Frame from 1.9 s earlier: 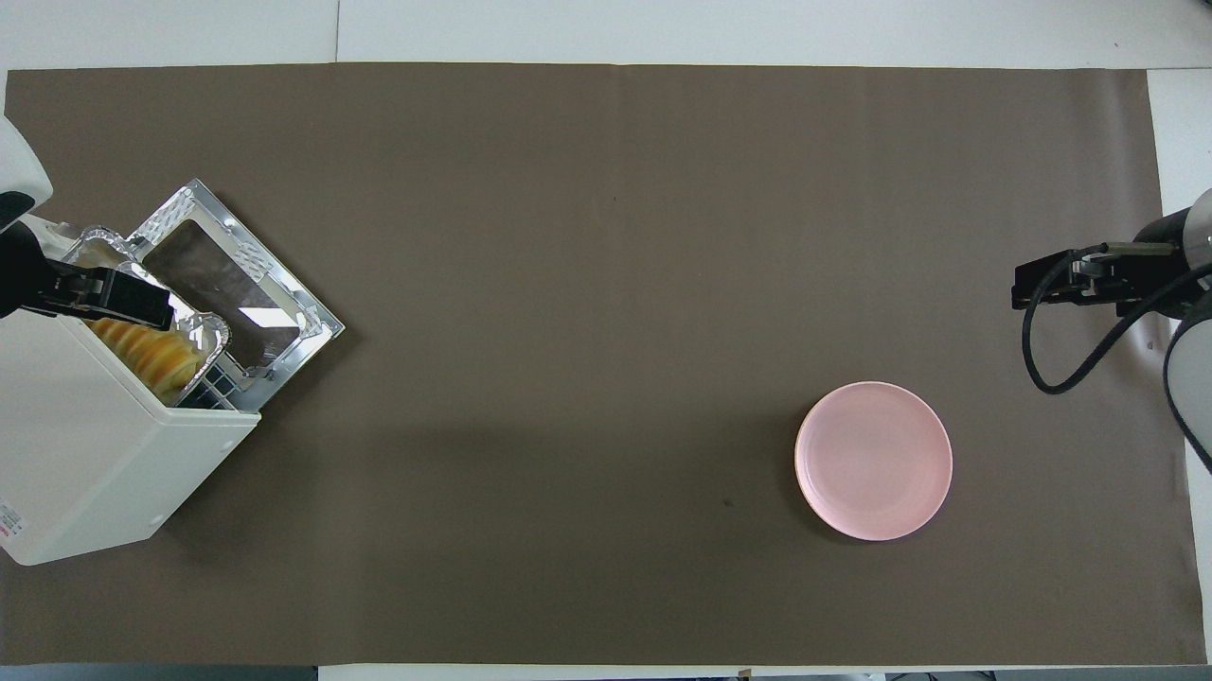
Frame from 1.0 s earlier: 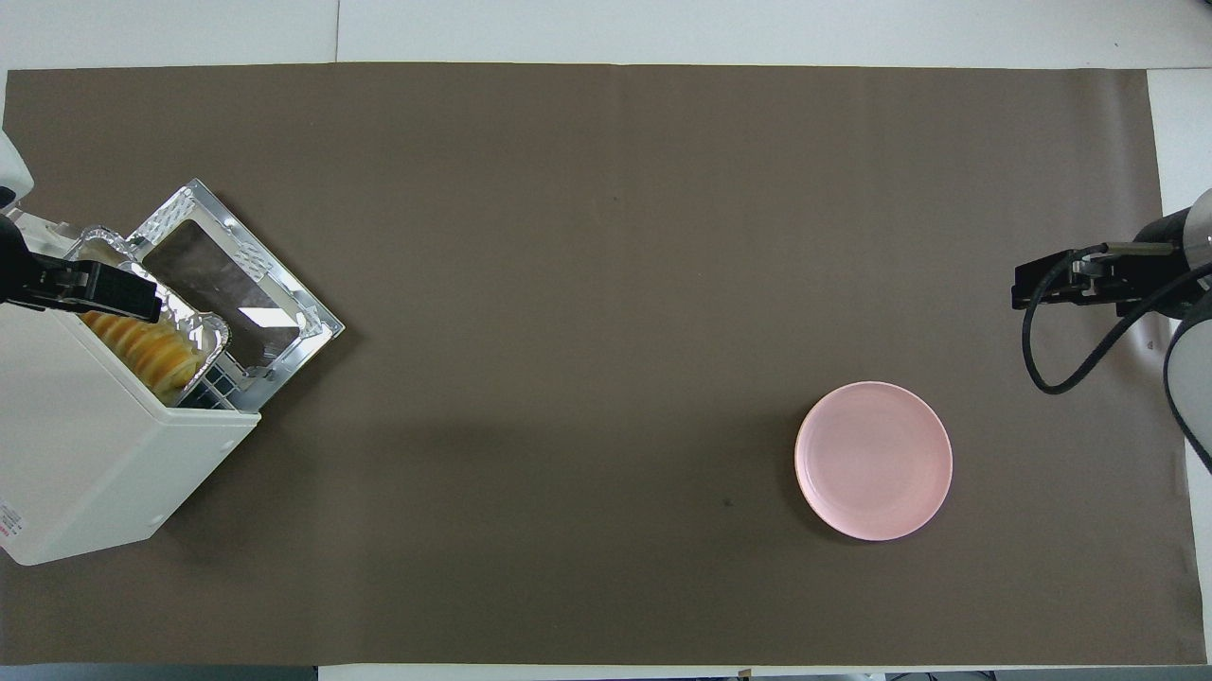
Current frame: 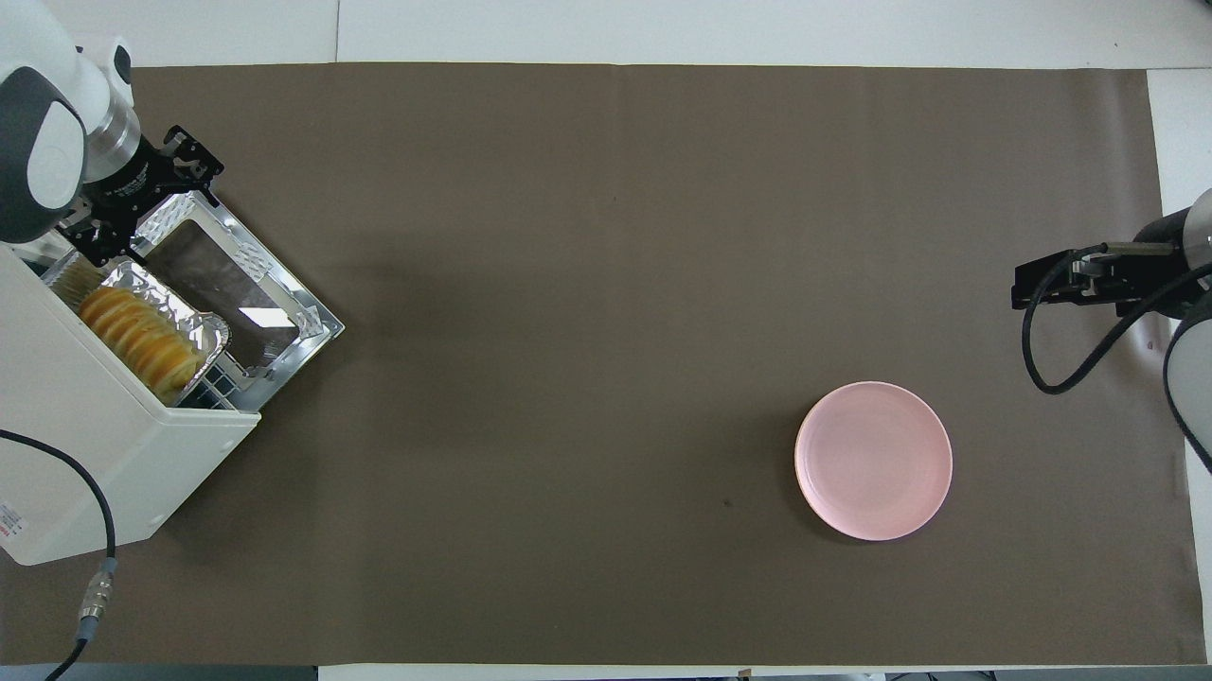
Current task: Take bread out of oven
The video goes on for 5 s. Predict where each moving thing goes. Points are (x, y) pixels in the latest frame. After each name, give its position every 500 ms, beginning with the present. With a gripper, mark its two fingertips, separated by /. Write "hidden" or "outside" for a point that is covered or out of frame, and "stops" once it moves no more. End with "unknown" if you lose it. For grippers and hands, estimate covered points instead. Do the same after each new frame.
foil tray: (136, 327) (136, 327) (136, 327) (136, 327) (144, 320) (176, 306) (349, 271) (517, 278) (628, 301) (647, 336) (648, 340)
ridged golden bread roll: (138, 337) (138, 337) (138, 337) (138, 337) (146, 327) (176, 312) (349, 275) (514, 283) (623, 306) (639, 342) (640, 346)
robot's left gripper: (205, 201)/(137, 255) (204, 240)/(147, 295) (212, 247)/(159, 301) (219, 254)/(167, 307) (200, 282)/(190, 291) (202, 236)/(201, 237) (388, 216)/(387, 217) (597, 250)/(595, 250) (691, 326)/(689, 326) (690, 346)/(688, 346) (715, 335)/(662, 330)

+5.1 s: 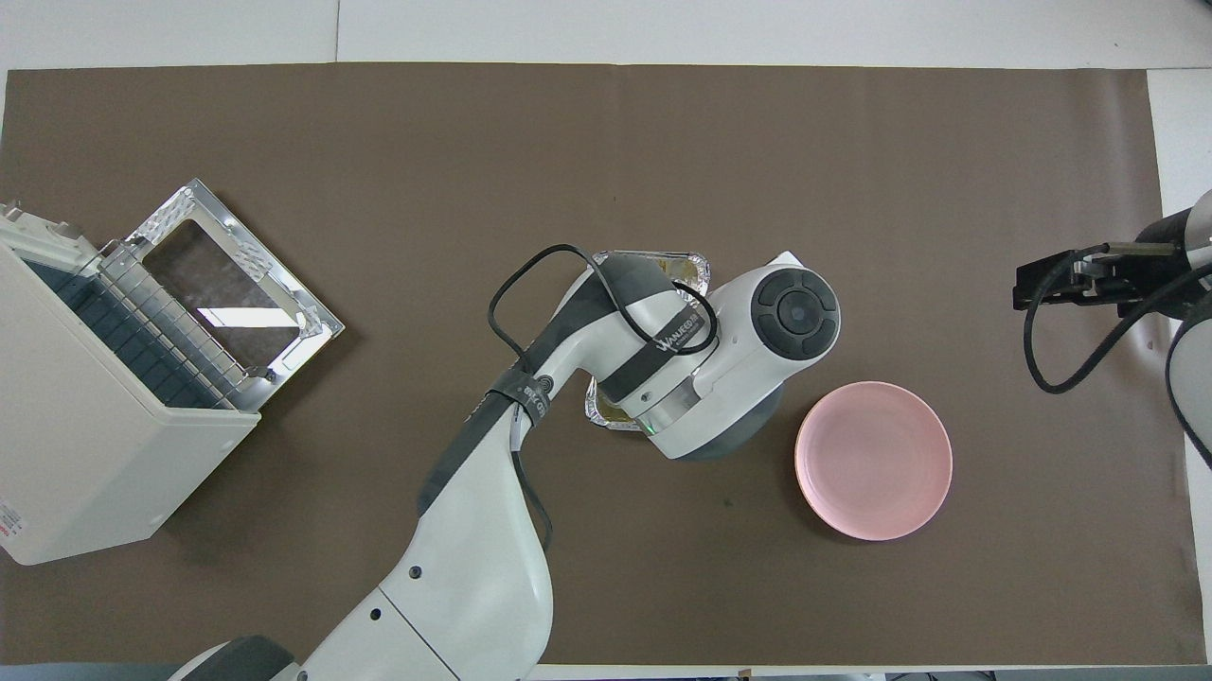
foil tray: (648, 340) (648, 340) (648, 340) (648, 340) (648, 340) (648, 340) (648, 340) (663, 328) (875, 259) (886, 268) (878, 291)
ridged golden bread roll: (640, 346) (640, 346) (640, 346) (640, 346) (640, 346) (640, 346) (641, 345) (658, 334) (858, 270) (869, 280) (861, 301)
robot's left gripper: (702, 315)/(634, 312) (463, 205)/(370, 224) (273, 252)/(175, 273) (186, 343)/(80, 358) (202, 351)/(97, 363) (202, 351)/(97, 363) (192, 350)/(87, 364) stops
robot's right gripper: (1136, 308)/(1038, 299) (1018, 284)/(923, 287) (795, 304)/(715, 305) (728, 324)/(657, 319) (736, 344)/(668, 338) (734, 360)/(680, 355) (699, 351)/(696, 350) (767, 299)/(765, 299) (926, 272)/(925, 271) (925, 288)/(923, 288) (919, 304)/(917, 304)

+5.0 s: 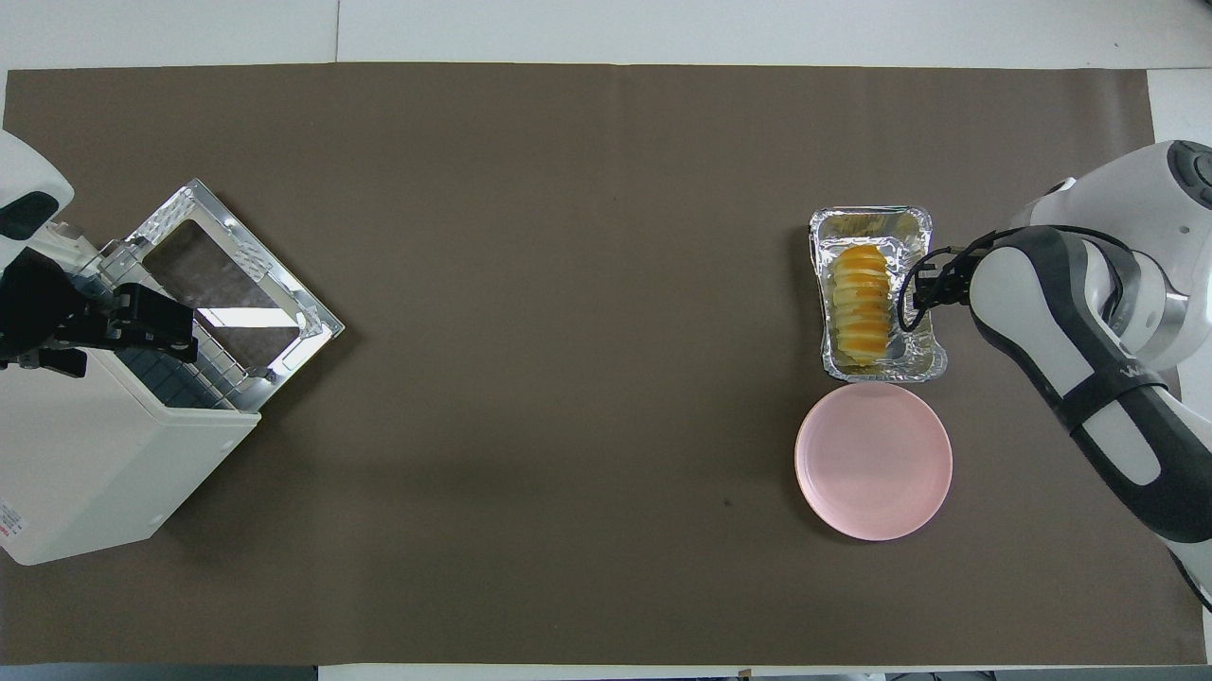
ridged golden bread roll: (860, 303) (860, 306) (860, 306) (860, 306) (861, 306) (881, 292) (919, 351) (921, 430) (906, 466) (886, 475) (873, 472)
robot's right gripper: (920, 303)/(915, 303) (951, 290)/(899, 285) (912, 292)/(848, 289) (901, 308)/(843, 305) (874, 309)/(861, 308) (890, 294)/(884, 293) (934, 352)/(926, 350) (928, 469)/(920, 468) (910, 483)/(903, 483) (898, 479)/(891, 479) (878, 473)/(871, 473)

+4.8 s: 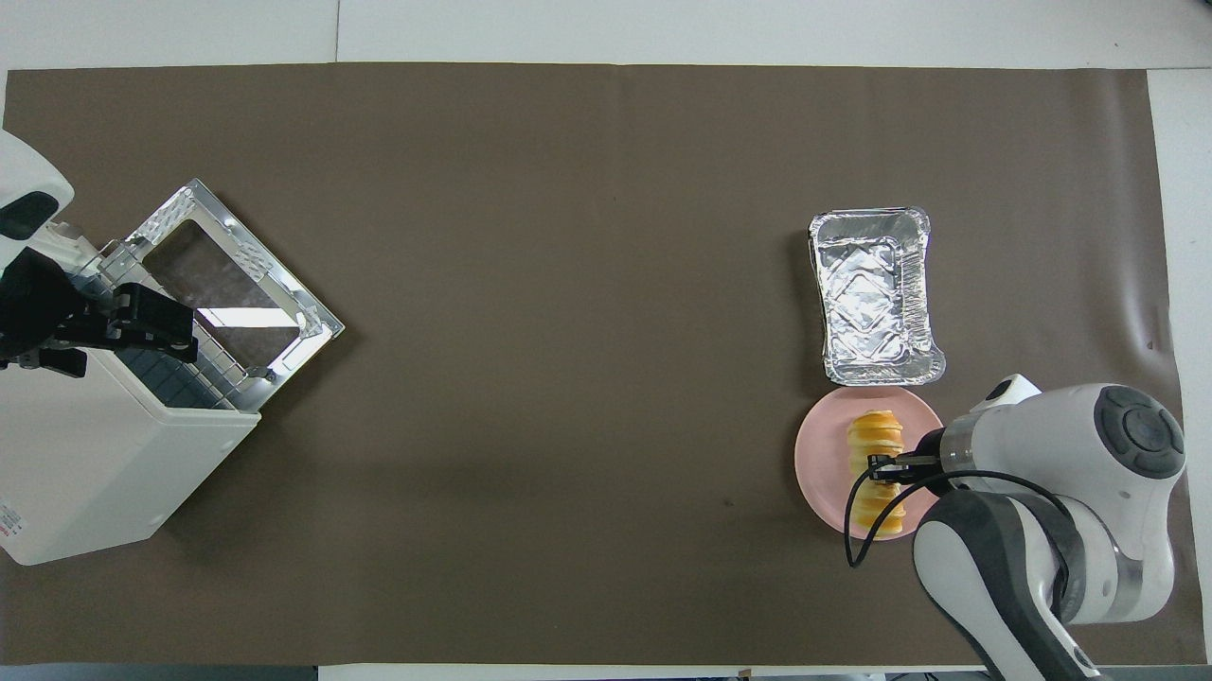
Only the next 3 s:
robot's right gripper: (882, 474)/(876, 474) (894, 469)/(858, 469) (969, 402)/(895, 401) (1117, 337)/(1022, 334) (1158, 299)/(1056, 297) (1168, 303)/(1065, 300) (1170, 304)/(1066, 302)

